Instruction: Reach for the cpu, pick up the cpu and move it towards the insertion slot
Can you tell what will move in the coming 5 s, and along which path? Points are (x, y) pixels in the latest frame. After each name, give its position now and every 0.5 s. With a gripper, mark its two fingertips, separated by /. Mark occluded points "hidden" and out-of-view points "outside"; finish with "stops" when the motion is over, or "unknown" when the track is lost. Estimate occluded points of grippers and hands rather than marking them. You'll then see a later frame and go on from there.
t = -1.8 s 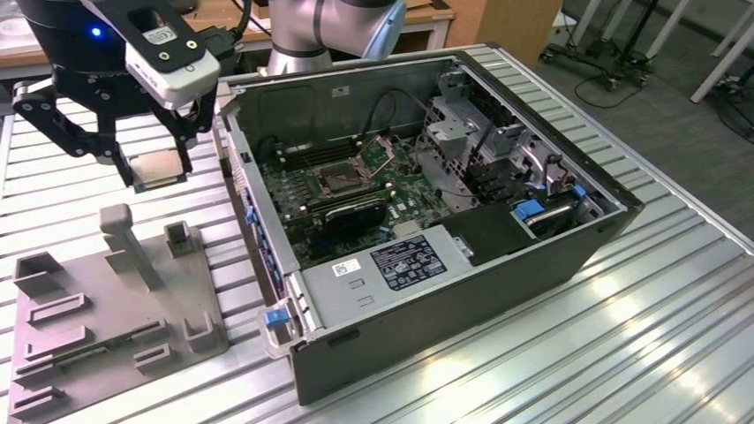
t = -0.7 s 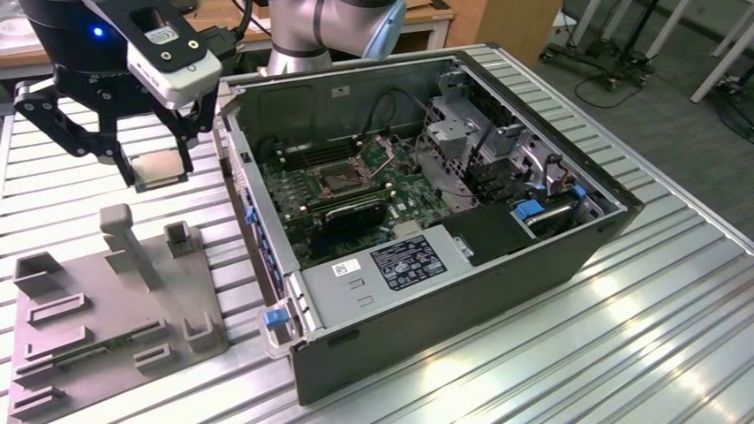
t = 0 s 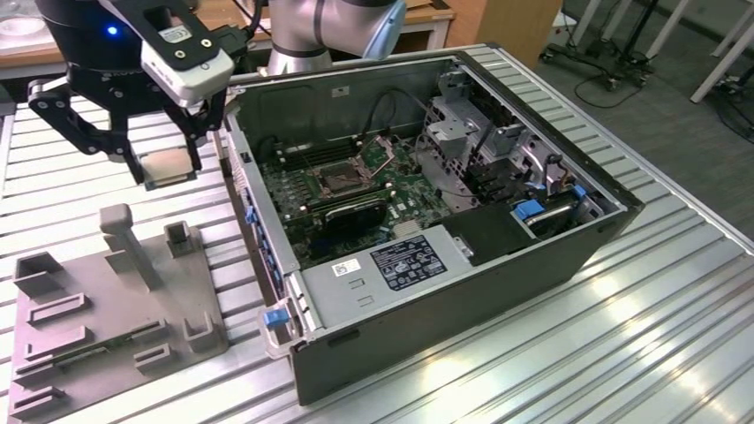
square silver CPU: (167, 167) (172, 167) (177, 166) (179, 165) (182, 165) (185, 164) (188, 164) stops
gripper: (195, 165)/(147, 176) (202, 163)/(154, 174) (203, 163)/(155, 174) (206, 163)/(158, 174) (208, 162)/(161, 173) (212, 162)/(165, 172) (214, 161)/(168, 172) stops

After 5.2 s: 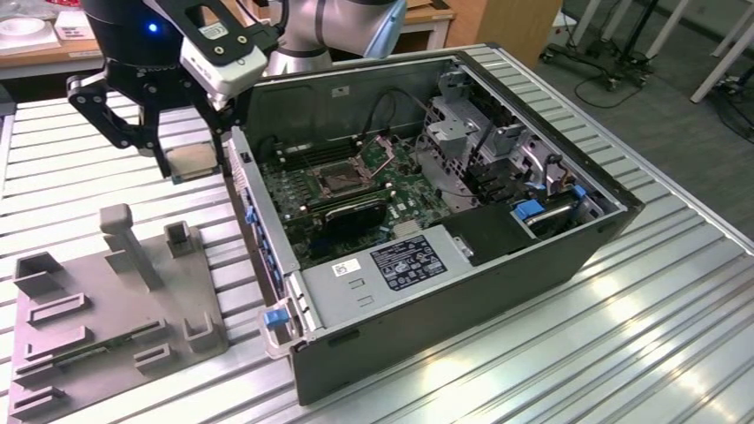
square silver CPU: (192, 163) (195, 162) (200, 160) (208, 157) (216, 154) (223, 151) (229, 150) (234, 148) (238, 147) (242, 146) (247, 144)
gripper: (218, 160)/(172, 170) (221, 159)/(175, 169) (225, 157)/(179, 168) (232, 154)/(188, 164) (241, 152)/(197, 162) (248, 150)/(205, 160) (252, 148)/(210, 158) (257, 147)/(215, 157) (261, 146)/(219, 156) (264, 145)/(223, 155) (268, 144)/(227, 153)

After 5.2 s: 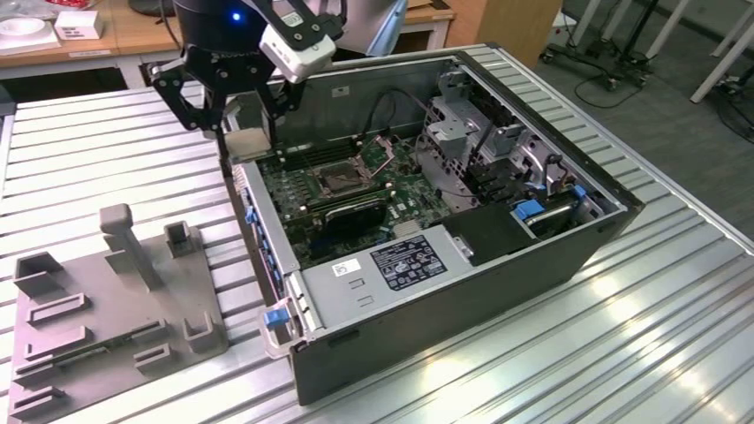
square silver CPU: (249, 144) (252, 143) (255, 142) (260, 140) (266, 139) (272, 137) (278, 134) (284, 132) (289, 129) (292, 126) (296, 123)
gripper: (269, 144)/(229, 153) (272, 142)/(232, 151) (276, 141)/(236, 150) (281, 140)/(241, 148) (287, 138)/(248, 146) (294, 136)/(255, 144) (300, 134)/(262, 142) (304, 131)/(266, 139) (307, 129)/(270, 136) (311, 125)/(275, 133) (314, 123)/(279, 130)

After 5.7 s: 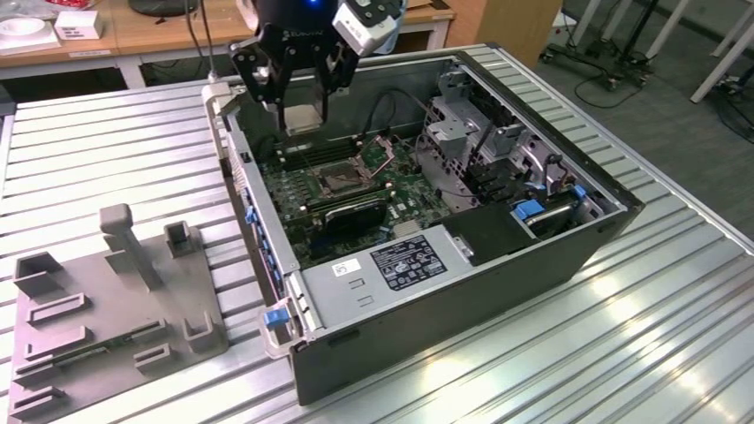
square silver CPU: (302, 119) (305, 117) (307, 115) (308, 115) (309, 115) (310, 115) (313, 114) (314, 114) stops
gripper: (319, 119)/(284, 126) (322, 117)/(287, 124) (324, 116)/(289, 123) (324, 116)/(290, 123) (324, 116)/(290, 123) (325, 116)/(291, 123) (329, 115)/(295, 122) (332, 114)/(299, 121) (333, 114)/(300, 120) (332, 112)/(300, 119) (330, 108)/(298, 114)

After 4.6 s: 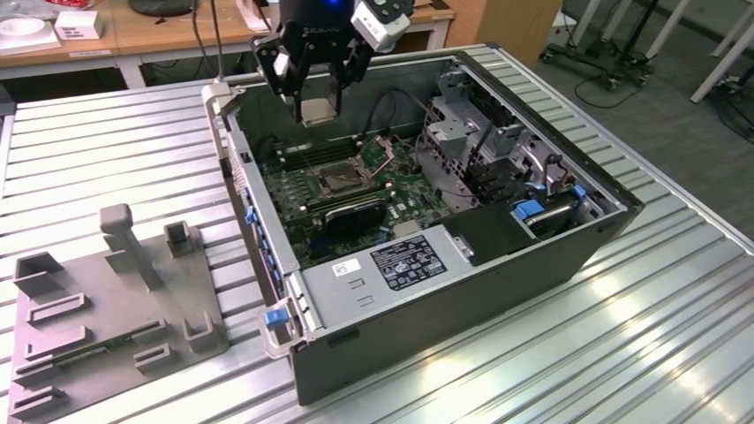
square silver CPU: (317, 112) (319, 109) (320, 106) (322, 103) (324, 100) (327, 95) (329, 90) (331, 87) stops
gripper: (332, 112)/(299, 119) (330, 107)/(298, 113) (332, 103)/(301, 109) (337, 102)/(306, 108) (339, 101)/(308, 107) (341, 97)/(311, 102) (344, 93)/(314, 97) (346, 89)/(317, 93) stops

